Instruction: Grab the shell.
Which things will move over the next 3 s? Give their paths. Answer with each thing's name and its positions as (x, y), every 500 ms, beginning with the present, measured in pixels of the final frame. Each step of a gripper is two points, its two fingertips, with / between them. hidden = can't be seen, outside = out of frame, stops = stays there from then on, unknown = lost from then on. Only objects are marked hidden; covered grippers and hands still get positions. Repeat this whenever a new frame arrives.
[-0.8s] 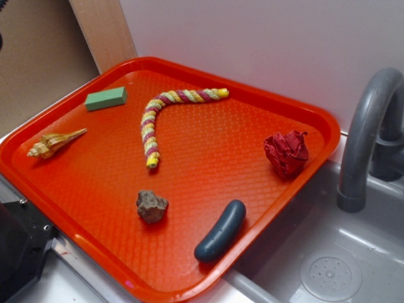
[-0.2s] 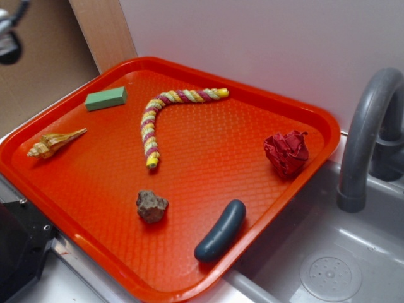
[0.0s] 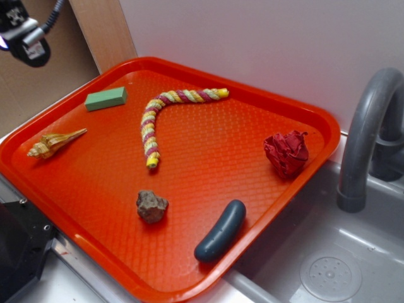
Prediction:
tan spiral seashell: (53, 143) (53, 143) (53, 143) (55, 148) (63, 139) (80, 109) (97, 79)
robot's right gripper: (8, 43)/(35, 54) (31, 82)/(57, 98) (36, 116)/(61, 134) (40, 143)/(66, 161) (52, 149)/(72, 161) (58, 123)/(78, 135) (95, 70)/(117, 80)

